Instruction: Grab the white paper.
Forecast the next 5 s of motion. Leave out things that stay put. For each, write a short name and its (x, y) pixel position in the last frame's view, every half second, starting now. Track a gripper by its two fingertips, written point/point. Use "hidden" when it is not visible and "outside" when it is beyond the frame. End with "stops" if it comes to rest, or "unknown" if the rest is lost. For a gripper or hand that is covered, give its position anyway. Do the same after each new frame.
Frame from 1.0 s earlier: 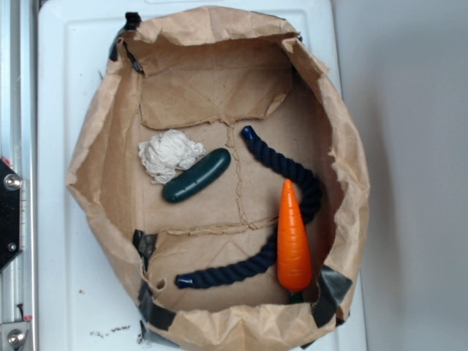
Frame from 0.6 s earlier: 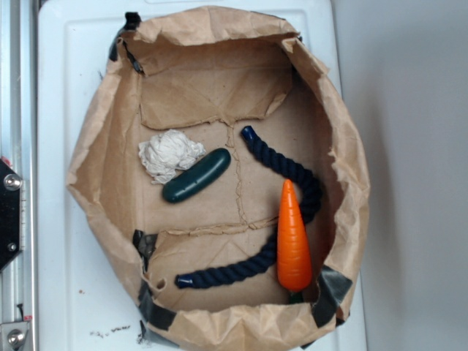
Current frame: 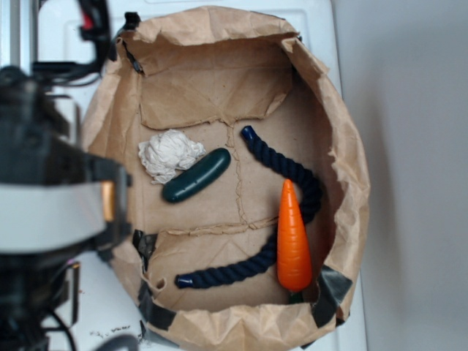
black robot gripper: (62, 292)/(62, 117) (129, 222)/(196, 111) (157, 186)/(216, 113) (146, 178)/(205, 122) (148, 181)/(203, 130) (148, 182)/(203, 131) (148, 183)/(203, 132) (150, 190)/(208, 138) (159, 190)/(201, 139) (161, 188)/(196, 150) (165, 190)/(204, 145)

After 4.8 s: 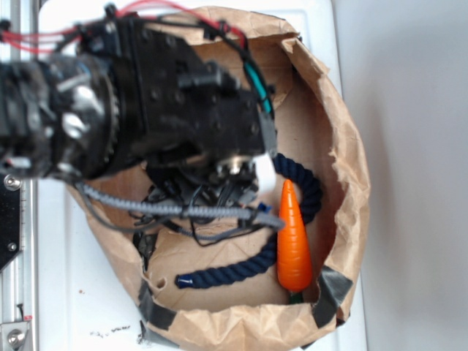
crumpled white paper: hidden hidden (170, 165) (170, 165) (170, 165) hidden hidden hidden (153, 153) (153, 149) (154, 144)
black robot gripper: (162, 194)/(201, 150) (170, 185)/(208, 138) (172, 180)/(211, 132) (163, 179)/(209, 127) (162, 196)/(227, 124) (161, 206)/(229, 133) (159, 216)/(230, 143) (133, 209)/(190, 135) (128, 197)/(182, 128) (136, 193)/(186, 128) (140, 190)/(189, 128)

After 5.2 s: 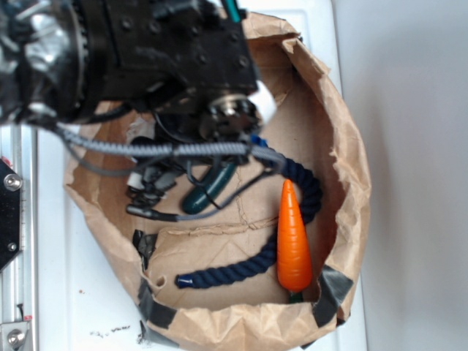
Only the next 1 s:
black robot gripper: (148, 187)/(192, 126) (162, 227)/(196, 151) (175, 267)/(201, 175)

